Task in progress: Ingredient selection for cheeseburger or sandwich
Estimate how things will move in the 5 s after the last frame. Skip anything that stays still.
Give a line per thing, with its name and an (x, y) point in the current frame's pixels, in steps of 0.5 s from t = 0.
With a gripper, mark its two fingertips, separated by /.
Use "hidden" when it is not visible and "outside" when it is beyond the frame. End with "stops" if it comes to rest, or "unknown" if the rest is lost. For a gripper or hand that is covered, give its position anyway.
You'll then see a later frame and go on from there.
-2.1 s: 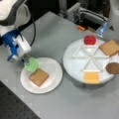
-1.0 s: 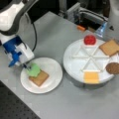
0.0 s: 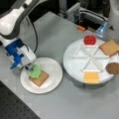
green lettuce leaf: (35, 71) (37, 73) (39, 75) (40, 76) stops
robot gripper: (30, 71)/(32, 70) (29, 71)/(33, 69) (28, 71)/(34, 69) (27, 67)/(34, 65) (28, 58)/(34, 57) (32, 49)/(40, 50) (49, 43)/(61, 46) (67, 41)/(82, 46) (78, 44)/(94, 49) (83, 46)/(99, 52) (85, 49)/(101, 54)

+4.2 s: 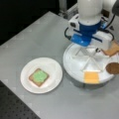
bread slice: (111, 48) (111, 48) (111, 48) (111, 48) (111, 48) (111, 48) (108, 45) hidden hidden hidden hidden
brown burger patty: (114, 68) (114, 68) (114, 68) (114, 68) (114, 68) (114, 68) (115, 65) (115, 58) (115, 56) (114, 54) (114, 52)
yellow cheese slice: (91, 78) (91, 78) (91, 78) (91, 78) (91, 78) (91, 78) (96, 77) (104, 75) (107, 74) (109, 73) (110, 72)
robot gripper: (82, 45)/(98, 51) (84, 47)/(99, 53) (86, 50)/(101, 55) (87, 52)/(103, 57) (85, 53)/(101, 58) (84, 55)/(100, 60) (82, 56)/(98, 58) (81, 57)/(98, 57) (82, 59)/(98, 55) (82, 60)/(97, 53) (83, 61)/(97, 52)

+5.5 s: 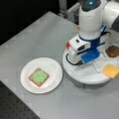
robot gripper: (83, 61)/(97, 52) (82, 53)/(98, 46) (80, 44)/(100, 40) (77, 37)/(96, 37) (72, 32)/(89, 36) (65, 31)/(80, 35) (63, 34)/(75, 36) (65, 37)/(75, 37) (68, 40)/(76, 37) (68, 41)/(76, 39) (69, 42)/(77, 40)

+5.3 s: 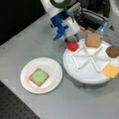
red tomato slice: (73, 46) (73, 46) (73, 46) (73, 46) (70, 44) (59, 43) (49, 45) (41, 56) (34, 66) (33, 72) (36, 75)
robot gripper: (69, 43)/(78, 41) (69, 43)/(78, 41) (69, 43)/(75, 42) (70, 43)/(72, 42) (67, 41)/(69, 41) (56, 39)/(59, 39) (46, 42)/(48, 42) (38, 52)/(41, 53) (31, 63)/(33, 63) (30, 69)/(32, 69) (31, 70)/(33, 70)

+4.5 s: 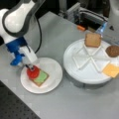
red tomato slice: (33, 72) (36, 75) (38, 78) (40, 80) stops
robot gripper: (30, 69)/(32, 69) (31, 70)/(33, 70) (31, 71)/(35, 70) (31, 71)/(36, 71) (30, 69)/(37, 68) (30, 59)/(37, 59) (36, 47)/(44, 50) (50, 42)/(63, 47) (66, 42)/(80, 48) (77, 44)/(91, 50) (81, 48)/(96, 54)

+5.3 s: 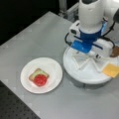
bread slice: hidden hidden hidden hidden hidden hidden hidden (77, 43) (72, 47) (71, 48) (71, 48)
brown burger patty: (113, 51) (113, 51) (113, 51) (113, 51) (113, 51) (112, 50) (112, 49) hidden hidden hidden hidden
yellow cheese slice: (112, 70) (112, 70) (112, 70) (112, 70) (112, 70) (112, 70) (114, 65) (114, 56) (112, 51) (111, 50) (111, 50)
robot gripper: (83, 51)/(98, 57) (87, 53)/(102, 59) (86, 53)/(102, 59) (86, 55)/(101, 61) (85, 56)/(100, 62) (84, 57)/(100, 61) (84, 58)/(100, 58) (84, 61)/(99, 54) (86, 63)/(97, 52) (86, 63)/(96, 51) (87, 54)/(101, 44)

